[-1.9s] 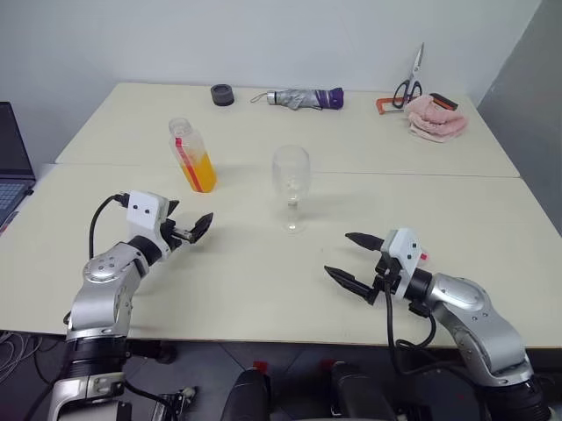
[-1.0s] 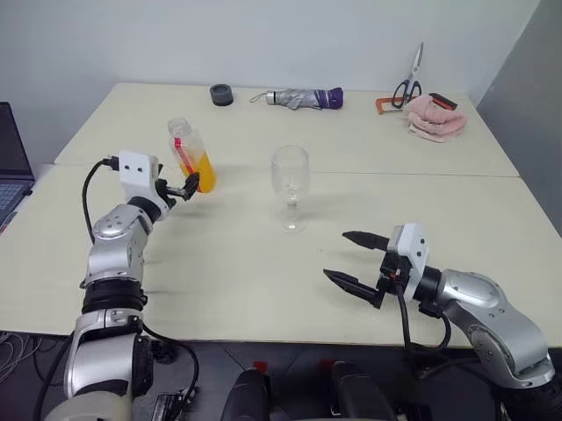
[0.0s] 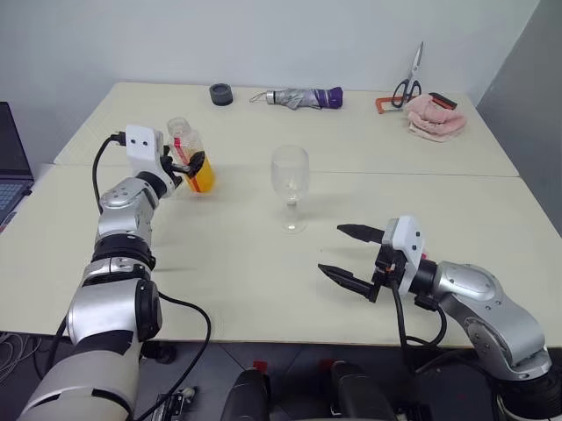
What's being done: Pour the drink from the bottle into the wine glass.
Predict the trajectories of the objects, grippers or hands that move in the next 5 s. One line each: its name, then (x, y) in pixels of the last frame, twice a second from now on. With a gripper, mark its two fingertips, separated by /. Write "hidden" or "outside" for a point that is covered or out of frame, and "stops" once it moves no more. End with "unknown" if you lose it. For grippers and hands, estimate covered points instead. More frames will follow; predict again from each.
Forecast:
clear bottle of orange drink: (192, 156) (191, 156) (211, 144) (245, 130) (262, 114) (264, 118) (262, 116) (262, 112) (261, 103) (260, 98) (259, 95)
left gripper: (169, 146)/(205, 152) (172, 147)/(198, 151) (194, 134)/(220, 141) (235, 117)/(257, 133) (257, 98)/(271, 123) (268, 104)/(270, 131) (269, 105)/(267, 131) (270, 104)/(266, 130) (269, 93)/(265, 120) (268, 88)/(264, 114) (266, 86)/(261, 112)
right gripper: (318, 264)/(336, 226) (315, 266)/(334, 227) (322, 250)/(345, 214) (327, 217)/(357, 183) (317, 205)/(350, 175) (316, 209)/(348, 177) (315, 216)/(346, 182) (315, 216)/(346, 182) (315, 216)/(346, 182) (317, 216)/(347, 183) (325, 217)/(355, 185)

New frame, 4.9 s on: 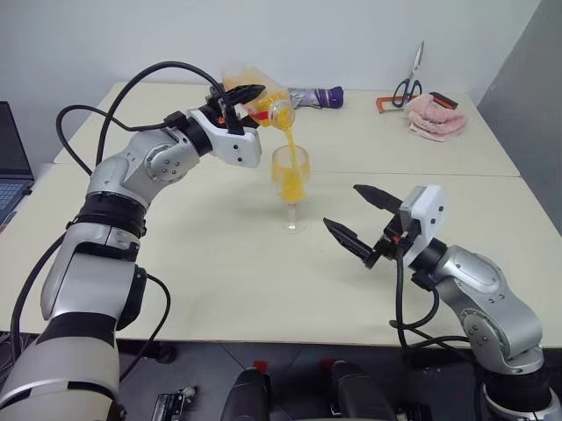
clear bottle of orange drink: (258, 96) (260, 93) (261, 92) (258, 89) (257, 89) (257, 89) (257, 90) (257, 91) (192, 145) (172, 170) (168, 173)
left gripper: (265, 87)/(261, 112) (267, 85)/(263, 111) (269, 82)/(264, 109) (266, 81)/(262, 107) (265, 81)/(262, 107) (265, 81)/(262, 107) (258, 78)/(262, 103) (249, 75)/(263, 99) (177, 134)/(202, 142) (153, 161)/(181, 164) (147, 171)/(182, 175)
right gripper: (323, 218)/(353, 186) (334, 212)/(365, 180) (339, 210)/(370, 179) (332, 219)/(361, 185) (329, 224)/(357, 189) (328, 226)/(357, 191) (327, 226)/(355, 190) (326, 225)/(352, 189) (303, 237)/(325, 199) (291, 238)/(312, 199) (287, 238)/(307, 198)

